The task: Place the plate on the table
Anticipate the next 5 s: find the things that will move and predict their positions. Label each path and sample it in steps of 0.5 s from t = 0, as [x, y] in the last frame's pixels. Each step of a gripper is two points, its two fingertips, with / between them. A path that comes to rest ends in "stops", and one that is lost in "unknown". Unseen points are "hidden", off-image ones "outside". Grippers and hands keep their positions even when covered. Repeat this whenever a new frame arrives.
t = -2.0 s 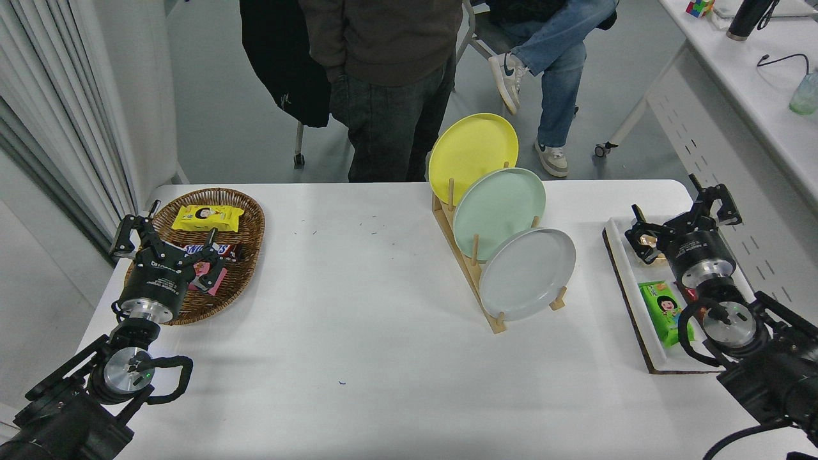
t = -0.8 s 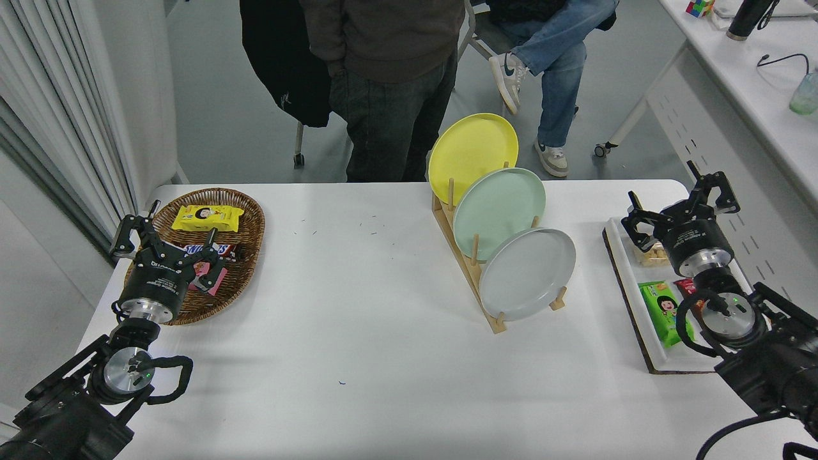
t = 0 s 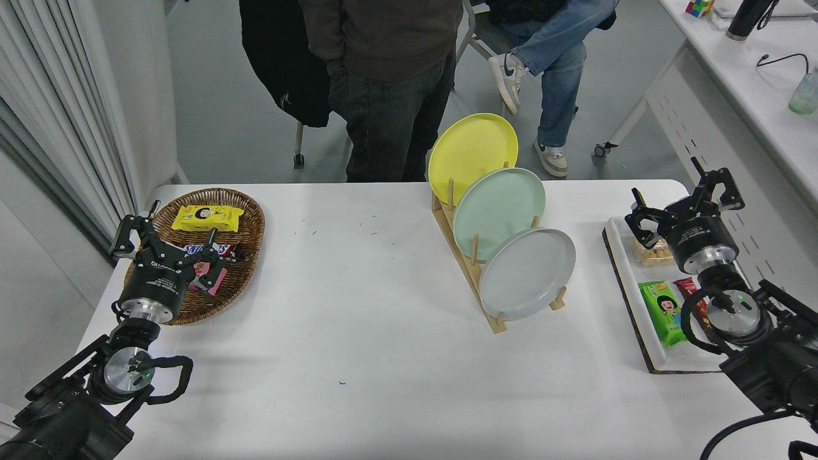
robot's right gripper: [700, 160]/[644, 188] [715, 145]/[657, 174] [688, 142]/[639, 181] [644, 129]/[622, 181] [615, 155]/[614, 211] [604, 169]/[604, 228] [590, 146]/[586, 206] [563, 171]/[567, 229] [587, 167]/[588, 224] [570, 187]/[572, 243] [540, 196]/[544, 250]

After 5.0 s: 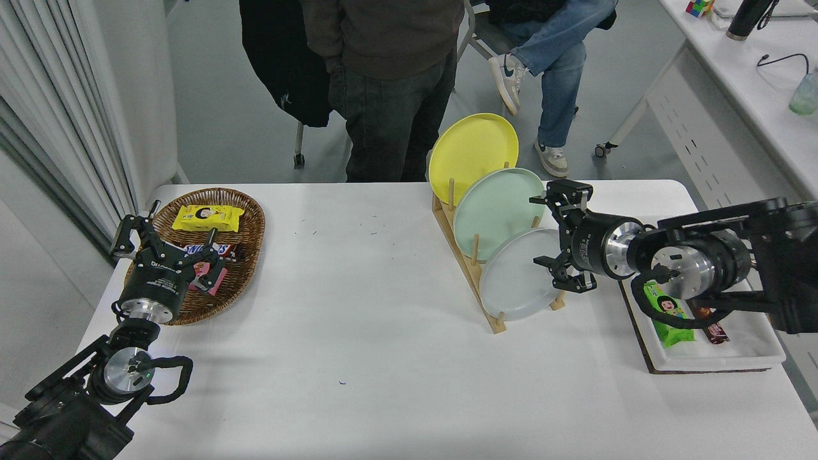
robot's right gripper: [540, 195]/[543, 250] [536, 187]/[541, 241] [532, 194]/[538, 246] [536, 193]/[541, 245] [535, 200]/[539, 245] [528, 209]/[531, 246] [518, 222]/[520, 255] [527, 222]/[527, 244] [533, 214]/[534, 237] [543, 208]/[543, 228] [543, 216]/[544, 229]

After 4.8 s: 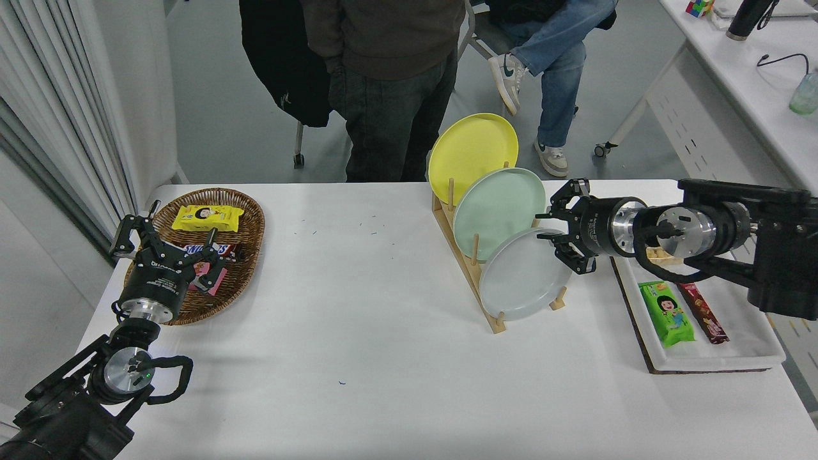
grey plate: [528, 273] [528, 273] [528, 273] [528, 273] [526, 275] [527, 274] [533, 262] [530, 233] [521, 205] [512, 202] [502, 216]
robot's right gripper: [544, 212]/[545, 226] [537, 220]/[538, 229] [535, 221]/[536, 229] [538, 219]/[539, 227] [542, 220]/[542, 222] [538, 223]/[538, 223] [545, 204]/[545, 204] [544, 174]/[544, 174] [534, 132]/[534, 132] [529, 125]/[529, 125] [520, 146]/[520, 146]

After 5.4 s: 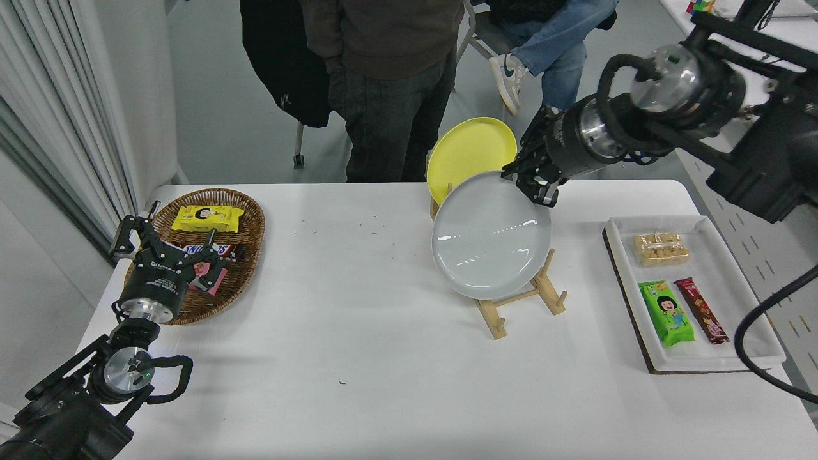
grey plate: [491, 235] [451, 239] [410, 244] [388, 283] [396, 310] [402, 316] [404, 313] [401, 322] [398, 339] [397, 357] [399, 368]
robot's right gripper: [512, 168]/[512, 168] [472, 176]/[472, 176] [429, 176]/[429, 176] [406, 223]/[406, 223] [410, 253]/[410, 253] [419, 263]/[419, 263] [429, 258]/[429, 258] [432, 268]/[432, 268] [430, 283]/[430, 283] [434, 308]/[434, 308] [436, 327]/[436, 327]

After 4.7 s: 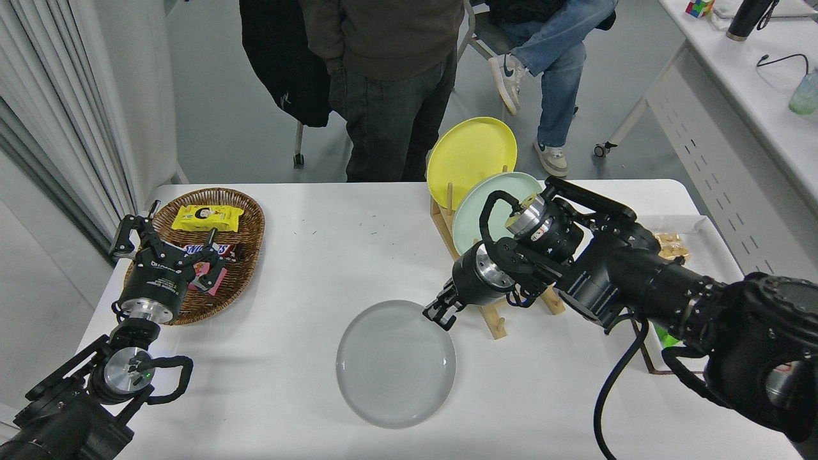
grey plate: [396, 364] [400, 371] [404, 371] [409, 372] [418, 376] [425, 384] stops
robot's right gripper: [434, 317]/[434, 317] [440, 327]/[440, 327] [445, 328]/[445, 328] [447, 326]/[443, 331] [456, 316]/[436, 340] [448, 302]/[428, 344] [415, 296]/[405, 349] [382, 253]/[390, 310] [398, 184]/[411, 240] [482, 85]/[488, 144] [558, 25]/[554, 86]

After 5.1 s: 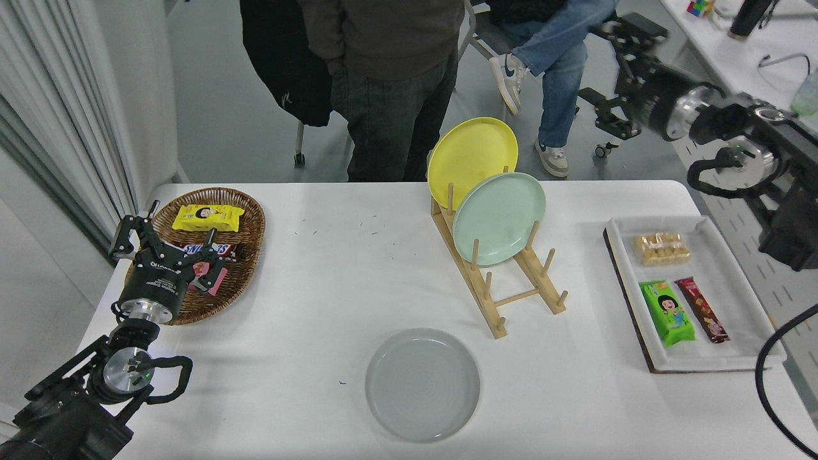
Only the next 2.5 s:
robot's right gripper: [586, 21]/[574, 81] [680, 51]/[650, 105] [660, 156]/[630, 200] [683, 190]/[648, 230] [697, 177]/[652, 213] [690, 178]/[643, 211]

